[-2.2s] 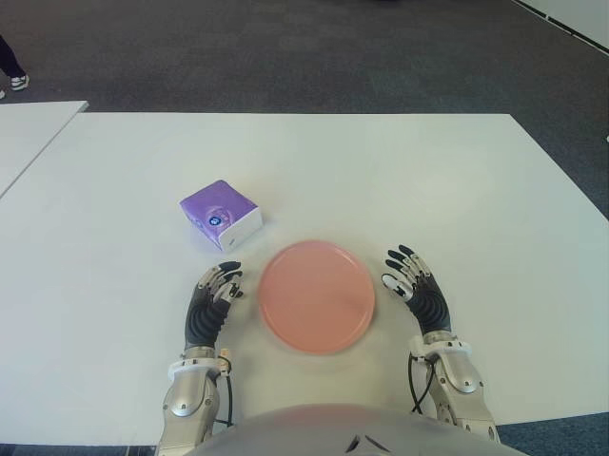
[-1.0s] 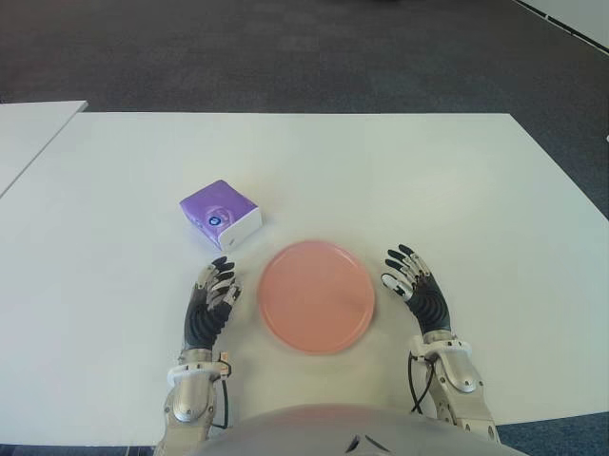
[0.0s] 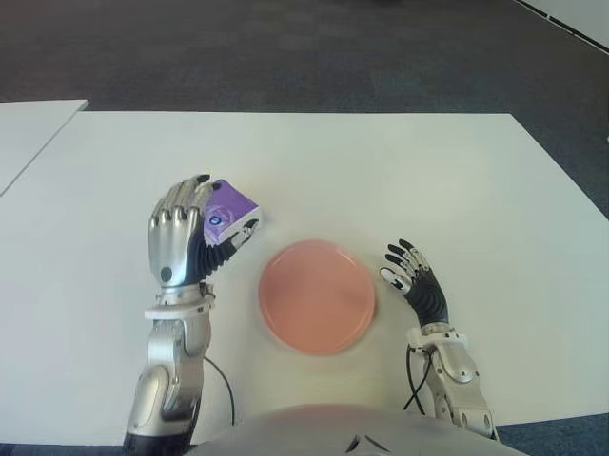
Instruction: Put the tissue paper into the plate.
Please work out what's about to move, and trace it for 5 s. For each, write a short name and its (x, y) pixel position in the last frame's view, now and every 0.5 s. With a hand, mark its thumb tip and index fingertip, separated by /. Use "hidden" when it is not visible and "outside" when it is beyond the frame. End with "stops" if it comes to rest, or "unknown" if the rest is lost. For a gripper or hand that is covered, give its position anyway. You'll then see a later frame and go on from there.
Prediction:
purple tissue pack: (222, 215) (222, 215) (222, 215) (222, 215) (222, 215) (222, 215) (220, 213) (219, 212) (217, 210) (212, 206) (210, 204)
left robot hand: (257, 220)/(220, 184) (268, 199)/(229, 162) (284, 185)/(249, 151) (285, 203)/(255, 167) (284, 211)/(257, 176) (282, 214)/(255, 178) (280, 215)/(252, 180) (278, 215)/(250, 181) (274, 214)/(248, 180) (266, 213)/(242, 179) (262, 211)/(239, 180)
right robot hand: (382, 269)/(400, 239) (380, 266)/(400, 237) (379, 264)/(397, 236) (380, 264)/(399, 236) (381, 264)/(400, 236) (382, 264)/(400, 236) (383, 264)/(401, 235) (383, 263)/(402, 235) (384, 264)/(402, 235) (387, 264)/(404, 235) (393, 263)/(409, 236)

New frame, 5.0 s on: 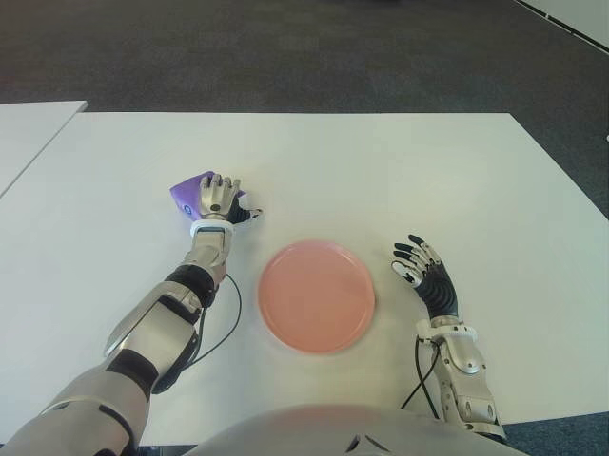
purple tissue pack: (210, 204) (207, 204) (206, 206) (204, 208) (200, 211) (194, 217) (188, 223) stops
left robot hand: (262, 211)/(239, 180) (263, 209)/(238, 180) (264, 206)/(237, 182) (266, 203)/(236, 183) (264, 204)/(234, 187) (257, 212)/(232, 194) (250, 219)/(229, 200) (256, 215)/(226, 194) (263, 214)/(231, 195) (272, 214)/(243, 201) (281, 215)/(254, 207)
right robot hand: (393, 263)/(409, 236) (399, 263)/(414, 236) (403, 262)/(417, 235) (407, 262)/(420, 233) (411, 260)/(424, 233) (414, 257)/(427, 234) (418, 254)/(430, 235) (416, 253)/(429, 233) (412, 251)/(427, 231) (408, 249)/(423, 227) (403, 246)/(419, 223)

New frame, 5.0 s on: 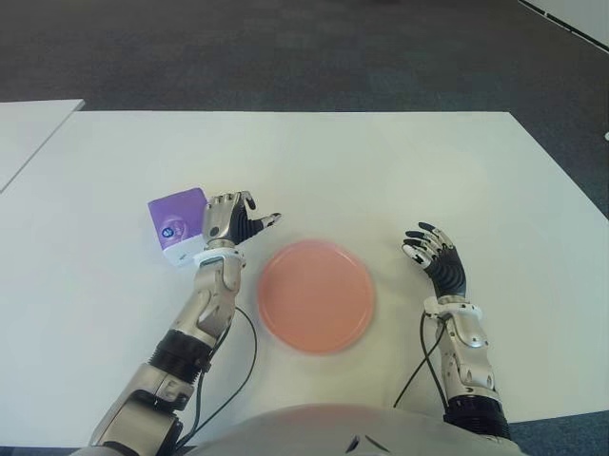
purple tissue pack: (186, 225) (186, 225) (186, 225) (186, 225) (186, 225) (187, 224) (187, 224) (184, 220) (181, 217) (178, 215) (177, 214)
left robot hand: (281, 215)/(254, 207) (285, 208)/(257, 198) (275, 194)/(238, 170) (262, 193)/(220, 158) (249, 200)/(204, 157) (239, 220)/(196, 181) (233, 235)/(193, 199) (226, 238)/(187, 203) (222, 236)/(183, 201) (220, 233)/(180, 199) (220, 229)/(179, 195)

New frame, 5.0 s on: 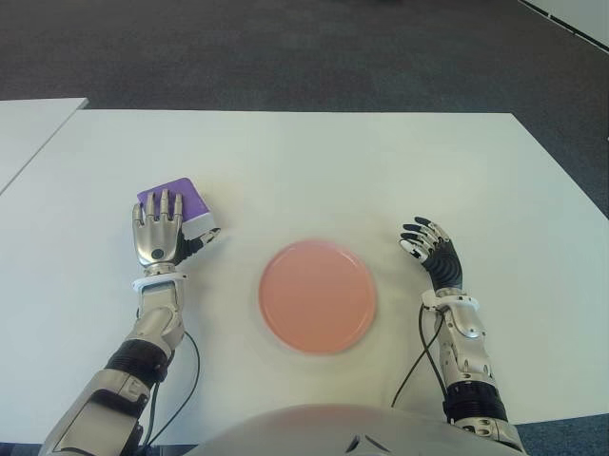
left robot hand: (220, 229)/(179, 195) (224, 219)/(180, 182) (227, 212)/(181, 171) (226, 211)/(180, 170) (224, 210)/(179, 169) (223, 210)/(179, 170) (222, 212)/(180, 172) (222, 214)/(181, 176) (222, 217)/(183, 180) (221, 219)/(186, 183) (218, 213)/(183, 182)

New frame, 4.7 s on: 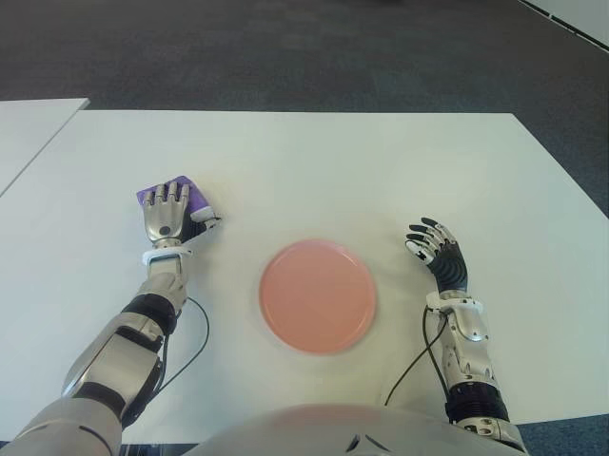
purple tissue pack: (176, 210) (175, 208) (176, 208) (176, 208) (176, 208) (181, 209) (185, 211) (190, 212) (195, 212) (199, 197) (204, 189)
left robot hand: (221, 219)/(187, 185) (216, 208)/(180, 180) (215, 207)/(179, 182) (215, 207)/(178, 183) (216, 207)/(178, 183) (220, 209)/(184, 184) (223, 211)/(189, 185) (228, 213)/(195, 186) (234, 213)/(203, 184) (240, 199)/(210, 168) (245, 192)/(218, 158)

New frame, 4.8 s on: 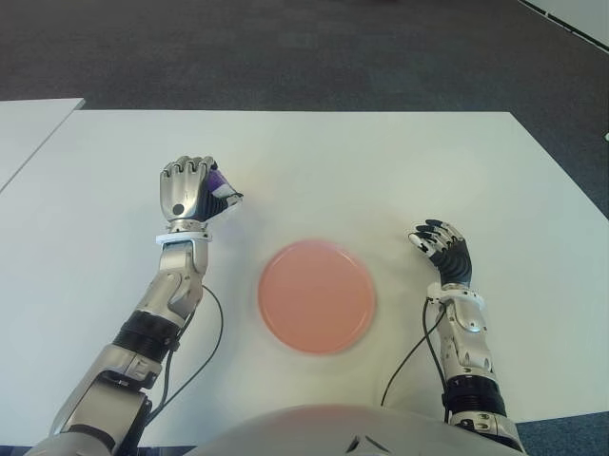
purple tissue pack: (202, 193) (208, 183) (212, 176) (220, 181) (228, 185) (247, 185) (264, 185) (274, 194) (281, 208) (286, 225) (290, 234)
left robot hand: (243, 196)/(215, 163) (250, 186)/(223, 150) (256, 179)/(229, 140) (263, 185)/(238, 144) (272, 190)/(249, 147) (293, 194)/(272, 149) (311, 200)/(293, 153) (321, 214)/(304, 166) (329, 230)/(312, 181) (333, 249)/(318, 200) (335, 259)/(321, 211)
right robot hand: (409, 234)/(426, 220) (409, 233)/(425, 219) (409, 233)/(424, 218) (408, 232)/(423, 217) (406, 229)/(422, 215) (401, 222)/(415, 212) (397, 216)/(409, 209) (394, 213)/(405, 206) (391, 211)/(402, 203) stops

